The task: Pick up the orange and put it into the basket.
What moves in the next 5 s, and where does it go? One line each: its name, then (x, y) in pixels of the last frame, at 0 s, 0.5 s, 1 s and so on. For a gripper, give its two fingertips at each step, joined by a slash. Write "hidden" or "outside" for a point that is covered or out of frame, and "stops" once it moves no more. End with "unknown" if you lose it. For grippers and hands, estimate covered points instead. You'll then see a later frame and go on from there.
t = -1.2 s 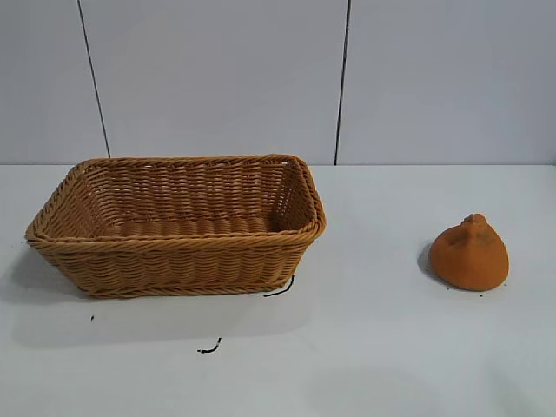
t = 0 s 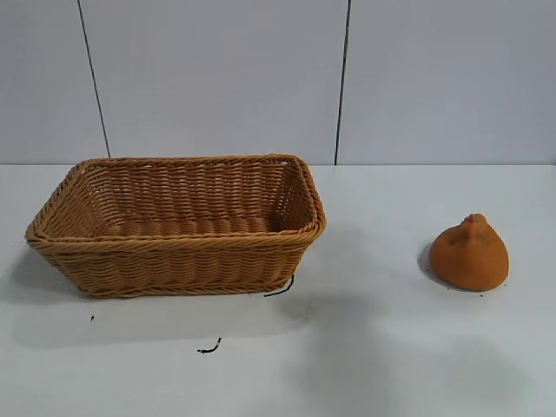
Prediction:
orange with knobbed top: (469, 255) (469, 255) (469, 255) (472, 241) (483, 129) (382, 67) (273, 109) (186, 212) (193, 225) stops
black robot gripper: outside (502, 149)/(554, 152) (453, 235)/(525, 238) (465, 241)/(502, 231) (478, 133)/(503, 119) (376, 72)/(401, 56) (268, 115)/(291, 99) (183, 218)/(202, 206) (144, 165)/(217, 153) (242, 88)/(317, 84) (377, 73)/(448, 73)

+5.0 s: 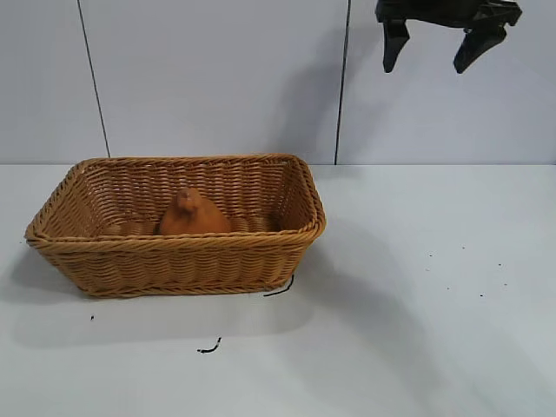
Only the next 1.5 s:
black robot gripper: (387, 72)/(459, 72) (418, 129)/(494, 128) outside outside

